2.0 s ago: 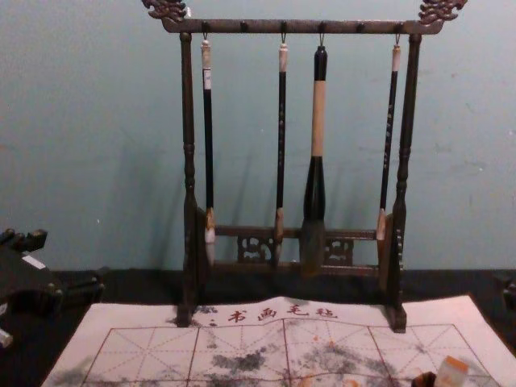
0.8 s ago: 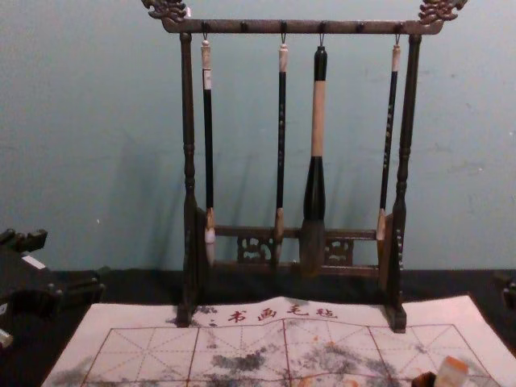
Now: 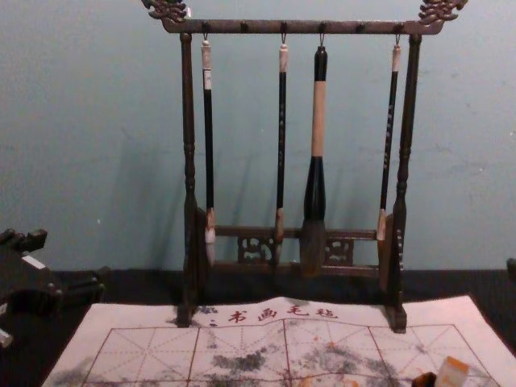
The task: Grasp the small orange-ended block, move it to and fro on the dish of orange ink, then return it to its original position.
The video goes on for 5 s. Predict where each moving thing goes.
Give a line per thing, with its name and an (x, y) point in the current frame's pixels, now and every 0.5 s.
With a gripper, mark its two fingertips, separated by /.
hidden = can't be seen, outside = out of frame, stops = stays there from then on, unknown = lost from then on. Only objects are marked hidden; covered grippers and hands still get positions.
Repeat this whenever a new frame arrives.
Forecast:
small orange-ended block: (446, 384) (446, 384) (446, 384) (446, 384) (446, 384) (446, 384) (446, 384) (446, 384) (447, 383) (450, 376) (452, 369)
robot's right gripper: outside outside (483, 351)/outside (462, 385)/(496, 335) outside/(477, 344) outside/(472, 345) outside/(471, 345) (446, 381)/(464, 354) (458, 371)/(462, 365) (458, 371)/(462, 365) (459, 363)/(463, 356)

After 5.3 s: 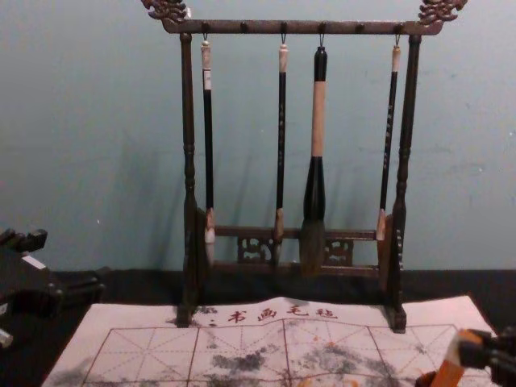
small orange-ended block: (454, 364) (453, 307) (377, 309) (352, 336) (327, 363) (306, 385) (299, 385) (292, 385) (294, 385) (315, 385) (330, 385)
robot's right gripper: (467, 345)/(471, 339) (466, 285)/(470, 279) (385, 288)/(388, 281) (331, 342)/(334, 334) (313, 359)/(316, 350) (312, 378)/(314, 369) outside/(304, 380) (296, 385)/(297, 377) (300, 378)/(302, 368) (323, 373)/(324, 363) outside/(342, 379)

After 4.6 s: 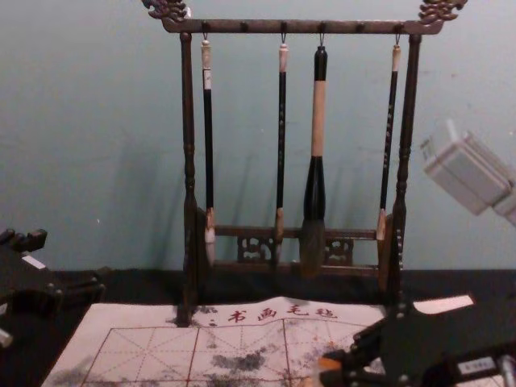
small orange-ended block: (319, 385) (332, 385) (329, 385) (325, 385) (335, 385) (320, 385) (310, 385) (303, 385) (307, 385) (318, 385) (327, 385)
robot's right gripper: (327, 376)/(328, 366) outside/(342, 382) outside/(329, 383) (329, 377)/(330, 367) (343, 372)/(343, 362) (331, 375)/(332, 365) outside/(319, 382) outside/(311, 378) (317, 377)/(319, 367) (335, 379)/(336, 369) outside/(335, 385)

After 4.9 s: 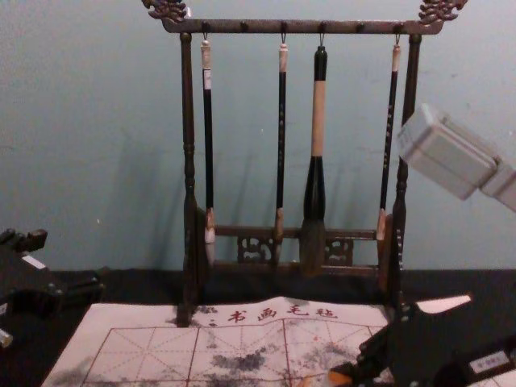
small orange-ended block: (327, 385) (325, 385) (324, 385) (330, 385) (340, 374) (375, 343) (433, 325) (466, 334) (473, 350) (470, 358) (463, 364)
robot's right gripper: outside/(336, 382) outside outside/(326, 378) (338, 383)/(339, 373) (346, 363)/(347, 354) (383, 329)/(385, 321) (449, 301)/(451, 293) (484, 319)/(485, 311) (488, 337)/(490, 329) (484, 341)/(485, 334) (475, 346)/(477, 338)

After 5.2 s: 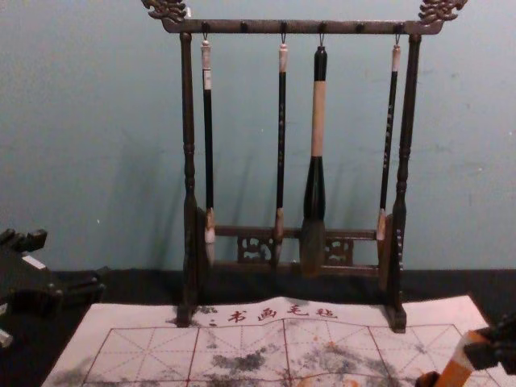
small orange-ended block: (460, 367) (455, 379) (449, 383) (444, 383) (441, 382) (441, 382) (443, 381) (451, 385) stops
robot's right gripper: (472, 350)/(474, 343) (467, 366)/(468, 359) (459, 373)/(460, 364) (453, 373)/(455, 365) (449, 370)/(451, 362) (450, 371)/(451, 363) (447, 376)/(450, 358) outside/(450, 345) outside/(453, 337) (428, 307)/(462, 258) outside

